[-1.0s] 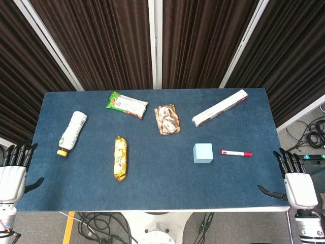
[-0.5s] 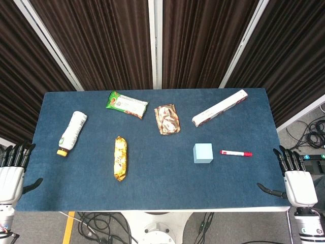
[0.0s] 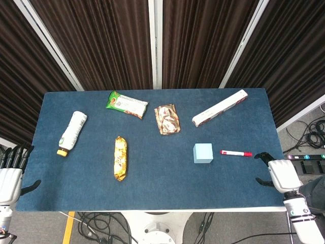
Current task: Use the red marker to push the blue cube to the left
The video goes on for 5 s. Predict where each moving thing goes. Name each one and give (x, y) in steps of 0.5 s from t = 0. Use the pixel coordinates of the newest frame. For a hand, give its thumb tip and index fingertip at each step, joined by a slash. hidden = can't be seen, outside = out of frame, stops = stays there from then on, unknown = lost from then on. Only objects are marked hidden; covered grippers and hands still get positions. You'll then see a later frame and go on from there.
red and white marker: (236, 153) (236, 153) (236, 153) (236, 153) (236, 153) (236, 153) (236, 153) (237, 151) (232, 153) (220, 154) (221, 154)
light blue cube: (203, 153) (203, 153) (203, 153) (203, 153) (203, 153) (203, 153) (203, 153) (203, 153) (203, 153) (195, 152) (193, 153)
right robot hand: (256, 178)/(255, 158) (253, 163)/(252, 154) (247, 158)/(245, 150) (244, 158)/(243, 151) (243, 157)/(241, 151) (241, 156)/(240, 151) (241, 156)/(241, 151) (242, 154)/(242, 149) (237, 156)/(236, 151) (226, 157)/(224, 151) (227, 157)/(225, 151)

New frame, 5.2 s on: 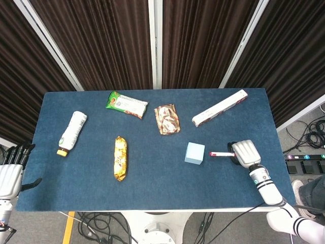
red and white marker: (225, 154) (213, 153) (201, 152) (204, 152) (187, 152) (183, 152) (179, 153) (172, 153) (209, 157) (226, 159) (225, 160)
light blue cube: (194, 153) (189, 152) (175, 153) (174, 153) (162, 154) (156, 154) (154, 155) (143, 156) stops
left robot hand: (42, 179)/(35, 144) (38, 179)/(25, 147) (36, 179)/(24, 147) (36, 178)/(24, 147) (32, 178)/(21, 146) (32, 179)/(21, 145) (30, 179)/(20, 146) (28, 180)/(18, 146) (37, 181)/(26, 149) (42, 182)/(36, 148) (42, 182)/(36, 148)
right robot hand: (231, 157)/(230, 151) (218, 155)/(216, 150) (205, 155)/(203, 149) (209, 155)/(207, 149) (192, 154)/(189, 149) (188, 154)/(185, 148) (184, 155)/(181, 149) (178, 155)/(175, 149) (216, 160)/(213, 154) (231, 162)/(229, 156) (231, 163)/(228, 154)

